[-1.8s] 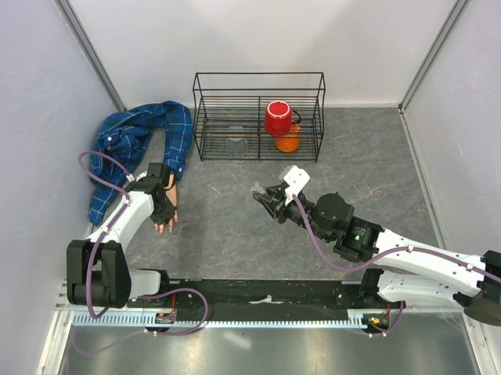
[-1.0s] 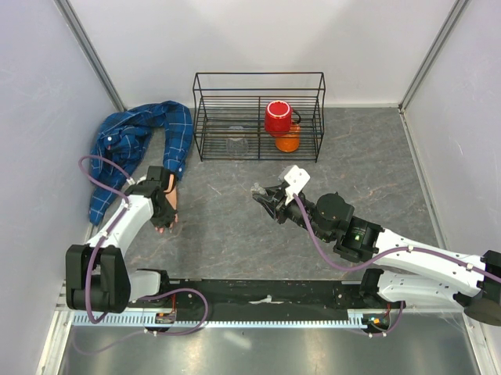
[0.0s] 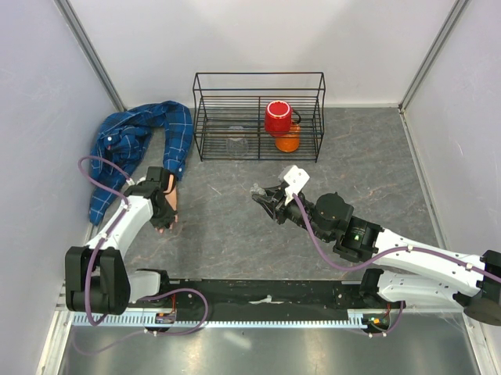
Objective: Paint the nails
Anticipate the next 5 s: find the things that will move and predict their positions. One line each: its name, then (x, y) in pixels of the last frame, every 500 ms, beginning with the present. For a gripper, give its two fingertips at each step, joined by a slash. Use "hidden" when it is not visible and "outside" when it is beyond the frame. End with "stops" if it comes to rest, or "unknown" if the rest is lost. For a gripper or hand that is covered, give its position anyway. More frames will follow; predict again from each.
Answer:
clear nail polish bottle: (258, 190) (258, 190) (258, 190) (258, 190) (258, 190) (258, 190) (258, 190) (258, 190) (258, 190) (258, 191) (272, 190)
black nail polish brush cap: (168, 223) (168, 222) (168, 220) (168, 220) (168, 221) (168, 222) (168, 223) (169, 224) (169, 225) (168, 209) (183, 182)
robot's left gripper: (165, 226)/(167, 224) (166, 224)/(168, 223) (166, 221)/(168, 220) (166, 221)/(168, 220) (165, 222)/(168, 221) (165, 224)/(167, 223) (166, 226)/(168, 224) (167, 226)/(169, 224) (166, 226)/(169, 225) (167, 214)/(169, 213) (177, 185)/(179, 183)
robot's right gripper: (254, 195)/(258, 190) (254, 195)/(258, 190) (254, 195)/(258, 190) (254, 195)/(258, 190) (254, 195)/(258, 190) (254, 195)/(258, 190) (254, 195)/(258, 190) (254, 195)/(258, 190) (254, 195)/(258, 190) (253, 196)/(257, 191) (264, 194)/(268, 189)

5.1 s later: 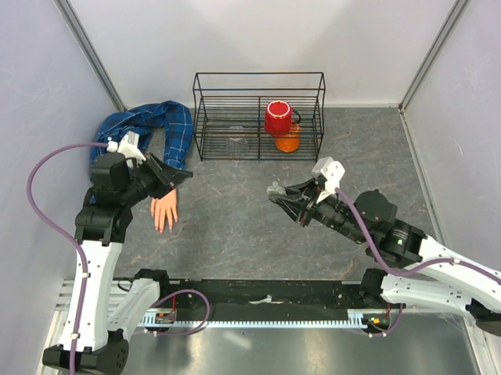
clear nail polish bottle: (276, 190) (273, 207) (275, 205) (278, 203) (277, 202) (277, 203) (276, 205) stops
black nail polish brush cap: (188, 175) (243, 179) (250, 187) (256, 195) (258, 197) (259, 194) (259, 191) (259, 192) (260, 195) (262, 196) (264, 199)
robot's left gripper: (187, 175)/(188, 174) (240, 177)/(242, 178) (251, 181)/(253, 182) (253, 191)/(255, 192) (256, 194)/(258, 196) (258, 192)/(259, 194) (257, 190)/(259, 191) (257, 190)/(259, 191) (258, 194)/(260, 195) stops
robot's right gripper: (271, 195)/(274, 190) (269, 212)/(272, 207) (270, 213)/(273, 207) (273, 208)/(276, 202) (273, 208)/(277, 202) (273, 209)/(276, 203) (272, 210)/(275, 204) stops

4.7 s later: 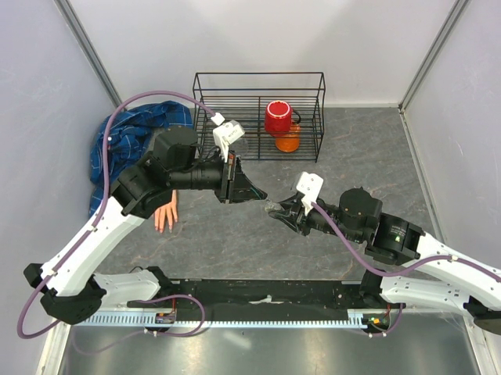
clear nail polish bottle: (273, 207) (273, 208) (267, 213) (260, 219) (253, 225) (253, 217) (253, 206) (253, 191) (252, 178) (253, 183) (251, 219)
black nail polish brush cap: (263, 196) (264, 201) (259, 206) (253, 212) (248, 218) (248, 209) (249, 196) (250, 180) (251, 166) (251, 172) (252, 206)
robot's left gripper: (261, 194)/(262, 195) (261, 199)/(263, 200) (265, 201)/(267, 202) (263, 207)/(264, 210) (254, 219)/(254, 222) (250, 210)/(250, 219) (237, 185)/(245, 217) (220, 155)/(238, 163) (241, 151)/(252, 159) (255, 163)/(260, 168) (259, 209)/(259, 210)
robot's right gripper: (270, 212)/(273, 206) (270, 212)/(273, 206) (270, 213)/(272, 207) (265, 219)/(267, 213) (249, 231)/(250, 224) (245, 223)/(246, 216) (246, 213)/(248, 206) (246, 185)/(250, 179) (246, 180)/(250, 175) (246, 181)/(250, 176) (244, 225)/(243, 217)

